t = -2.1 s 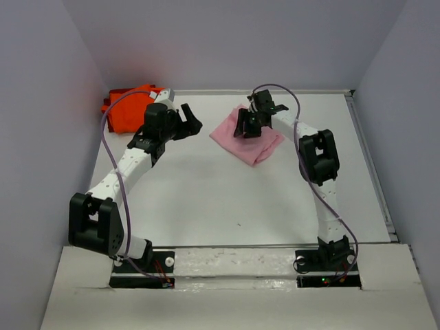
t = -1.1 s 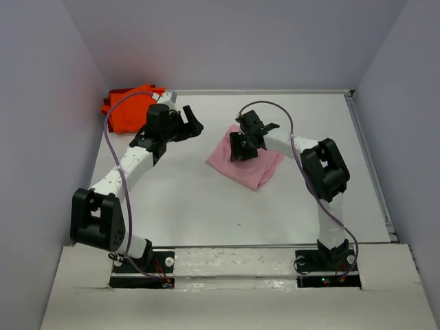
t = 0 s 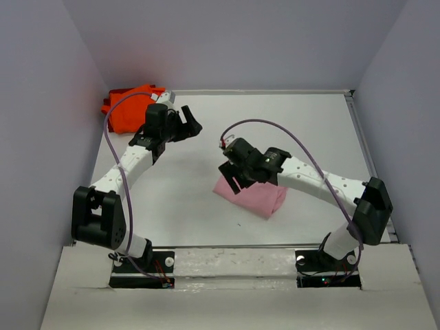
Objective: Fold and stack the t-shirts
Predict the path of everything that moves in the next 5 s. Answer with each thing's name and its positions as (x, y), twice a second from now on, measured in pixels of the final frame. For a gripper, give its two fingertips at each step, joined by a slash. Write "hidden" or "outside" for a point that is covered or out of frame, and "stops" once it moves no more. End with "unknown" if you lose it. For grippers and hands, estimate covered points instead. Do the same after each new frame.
robot's left gripper: (184, 131)/(201, 127) (186, 133)/(202, 128) (187, 134)/(203, 130) (188, 135)/(204, 131) (189, 137)/(205, 132) (199, 155)/(213, 149) (209, 180)/(219, 171) (218, 186)/(225, 175) (220, 196)/(229, 185) (216, 196)/(227, 186) (225, 194)/(234, 184)
robot's right gripper: (234, 186)/(249, 175) (243, 215)/(253, 200) (249, 215)/(259, 200) (244, 210)/(253, 196) (246, 206)/(246, 206) (253, 201)/(253, 201) (254, 202)/(254, 202) stops

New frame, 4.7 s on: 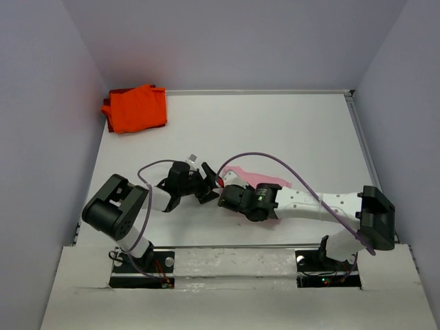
pink t-shirt: (254, 193) (254, 193) (257, 193) (259, 195) (245, 181) (221, 154) (196, 132) (184, 117) (173, 105) (166, 99) (163, 98)
robot's left gripper: (219, 194)/(229, 184) (228, 193)/(237, 183) (235, 189)/(242, 180) (241, 186)/(241, 186) (229, 153)/(229, 153) (202, 127)/(202, 127) (178, 125)/(178, 125) (171, 101)/(171, 101) (160, 91)/(160, 91) (147, 88)/(147, 88) (146, 87)/(146, 87)
robot's right gripper: (256, 202)/(256, 202) (257, 201)/(257, 201) (258, 202)/(258, 202) (255, 208)/(265, 199) (247, 213)/(268, 199) (243, 213)/(264, 200) (241, 216)/(260, 204) (242, 220)/(261, 209) (239, 223)/(257, 212) (237, 228)/(255, 216) (235, 230)/(252, 219)

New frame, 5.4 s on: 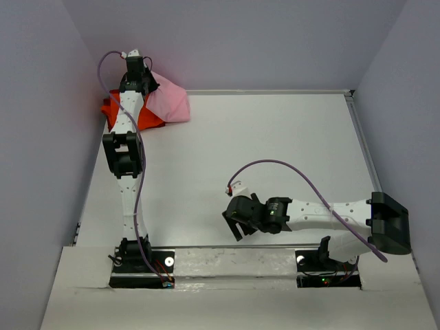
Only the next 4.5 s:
pink t-shirt: (168, 100) (160, 87) (151, 84) (144, 94) (140, 102) (137, 105) (135, 105) stops
robot's left gripper: (155, 86)/(155, 86) (156, 74)/(156, 74) (137, 67)/(137, 67) (125, 86)/(125, 86) (114, 108)/(128, 99) (113, 106)/(127, 96) (90, 65)/(106, 53) (158, 108)/(174, 102) (194, 135)/(214, 137) (195, 164)/(215, 166)
robot's right gripper: (234, 231)/(251, 219) (234, 233)/(251, 222) (233, 235)/(249, 223) (234, 236)/(251, 224) (234, 236)/(251, 223) (235, 235)/(252, 223) (236, 234)/(254, 222) (227, 201)/(248, 192) (245, 156)/(267, 153) (266, 166)/(288, 168)

